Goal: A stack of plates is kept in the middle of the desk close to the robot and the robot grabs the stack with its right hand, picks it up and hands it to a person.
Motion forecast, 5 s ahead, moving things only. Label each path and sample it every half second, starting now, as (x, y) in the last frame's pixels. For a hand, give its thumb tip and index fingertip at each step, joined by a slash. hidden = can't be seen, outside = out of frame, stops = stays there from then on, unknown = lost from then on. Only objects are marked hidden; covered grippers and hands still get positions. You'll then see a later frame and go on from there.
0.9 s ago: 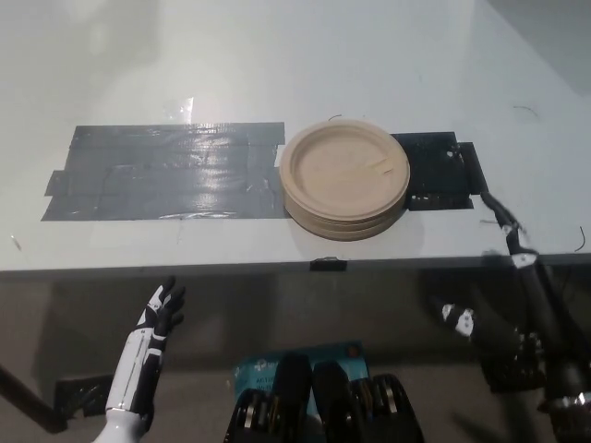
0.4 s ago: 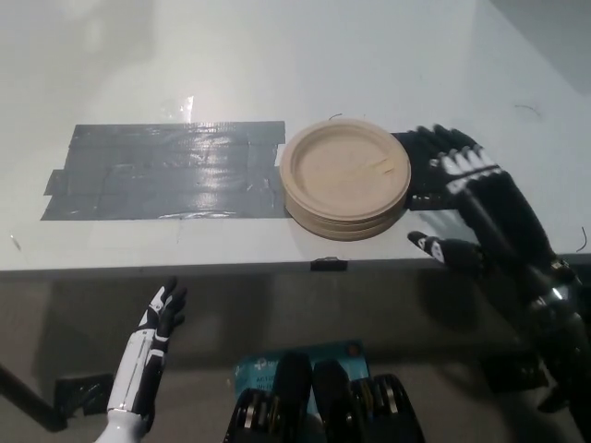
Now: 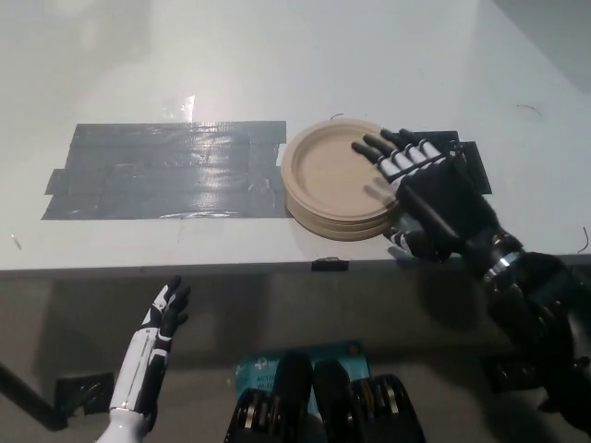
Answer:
stack of beige paper plates: (344, 179) (344, 179) (344, 179) (336, 173) (323, 148) (340, 138) (344, 131) (348, 133) (343, 135) (318, 87) hidden
left robot hand: (183, 298)/(177, 277) (183, 294)/(178, 273) (183, 294)/(178, 273) (183, 294)/(179, 273) (184, 290)/(181, 269) (185, 285)/(183, 263) (184, 283)/(182, 261) (185, 281)/(182, 259) (189, 285)/(188, 263) (193, 287)/(193, 264) (195, 287)/(195, 264)
right robot hand: (385, 232)/(353, 145) (383, 249)/(343, 170) (378, 243)/(338, 169) (361, 229)/(324, 169) (340, 200)/(311, 159) (332, 191)/(314, 147) (336, 179)/(323, 128) (338, 176)/(327, 122) (331, 174)/(319, 122) (324, 137)/(301, 69) (325, 159)/(303, 72)
human hand: outside outside outside outside outside outside outside outside (343, 88)/(311, 98) (319, 56)/(291, 53) outside

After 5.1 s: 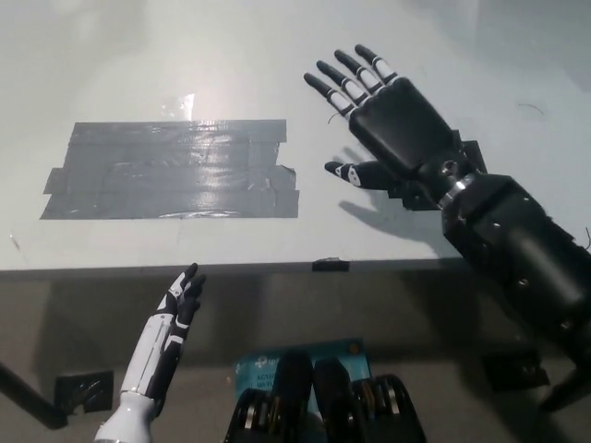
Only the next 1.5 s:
right robot hand: (325, 166)/(305, 76) (365, 219)/(364, 109) (402, 378)/(425, 247) (376, 421)/(417, 301)

